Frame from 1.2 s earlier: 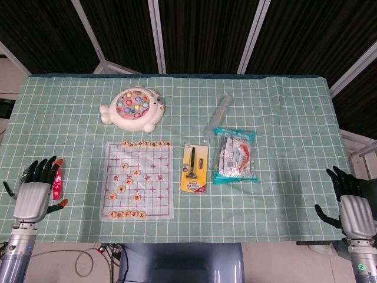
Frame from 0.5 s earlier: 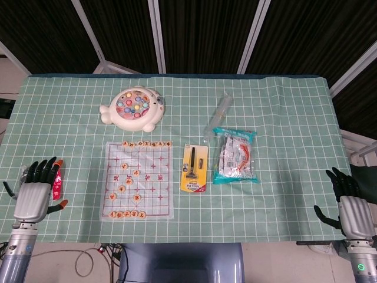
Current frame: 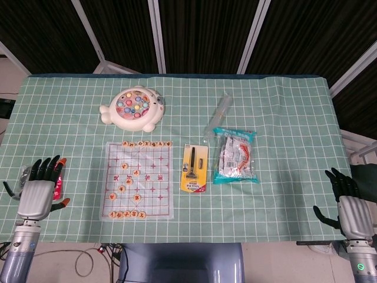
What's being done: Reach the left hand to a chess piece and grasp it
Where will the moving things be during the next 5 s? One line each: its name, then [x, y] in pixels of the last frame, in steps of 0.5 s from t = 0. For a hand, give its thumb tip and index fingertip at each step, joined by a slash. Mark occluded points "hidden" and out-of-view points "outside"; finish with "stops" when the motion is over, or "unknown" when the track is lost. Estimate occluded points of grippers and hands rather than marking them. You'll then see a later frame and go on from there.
left robot hand: [69, 199]/[65, 159] [83, 184]/[83, 148] [102, 174]/[106, 150] [108, 170]/[111, 150] [111, 169]/[114, 151] [117, 170]/[120, 154] [123, 170]/[125, 157] [123, 170]/[125, 159] [124, 171]/[126, 160] [124, 168]/[126, 158] [123, 164]/[125, 154]

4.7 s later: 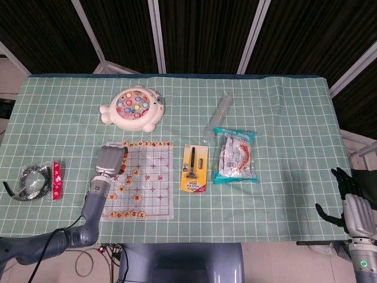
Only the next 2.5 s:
left robot hand: [124, 166]/[125, 156] [122, 163]/[124, 153] [123, 163]/[124, 153] [123, 163]/[124, 152] [122, 160]/[121, 144] [86, 180]/[82, 144]

